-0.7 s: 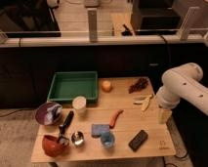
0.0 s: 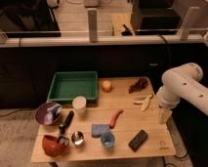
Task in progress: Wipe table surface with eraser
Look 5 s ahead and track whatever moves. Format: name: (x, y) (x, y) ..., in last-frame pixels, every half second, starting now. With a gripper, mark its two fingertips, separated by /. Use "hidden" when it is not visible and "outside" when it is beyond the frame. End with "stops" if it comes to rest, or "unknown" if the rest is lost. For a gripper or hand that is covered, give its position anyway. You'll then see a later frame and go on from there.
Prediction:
robot's right gripper: (160, 120)/(154, 97) (160, 120)/(154, 97) (161, 123)/(153, 100) (160, 126)/(150, 103) (158, 129)/(146, 106) (154, 132)/(140, 109) (151, 134)/(136, 112) (147, 137)/(132, 116) (145, 140)/(130, 120) (142, 142)/(128, 122) (141, 144)/(127, 124)

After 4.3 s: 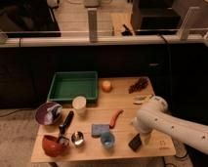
robot's right gripper: (143, 141)/(129, 121) (141, 143)/(127, 123) (141, 145)/(126, 124) (140, 146)/(127, 127) (136, 143)/(129, 132) (133, 137)/(132, 136) (133, 137)/(132, 136) (135, 136)/(134, 134) (135, 134)/(134, 132) (135, 134)/(133, 131) (135, 134)/(133, 131)

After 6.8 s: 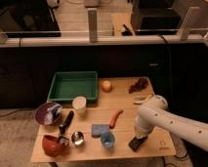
black rectangular eraser: (138, 140) (138, 140) (138, 140) (138, 141) (138, 140) (140, 135) (143, 129) (140, 125) (137, 129) (136, 137) (144, 140)
robot's right gripper: (141, 139)/(131, 127) (148, 145)/(132, 126) (150, 148)/(133, 129) (144, 144)/(134, 132) (141, 140)/(134, 132) (142, 136)/(135, 128) (146, 129)/(140, 122) (144, 125)/(138, 118) (133, 126)/(127, 119) (137, 136)/(130, 128) (151, 146)/(144, 137)

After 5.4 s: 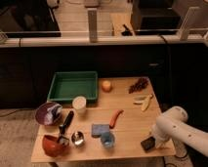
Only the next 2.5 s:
black rectangular eraser: (152, 142) (148, 128) (140, 126) (127, 131) (143, 138) (158, 146)
robot's right gripper: (155, 142)/(149, 134) (154, 128)/(148, 120) (141, 123)/(134, 116) (130, 131)/(124, 124) (139, 141)/(133, 135) (160, 146)/(154, 138)

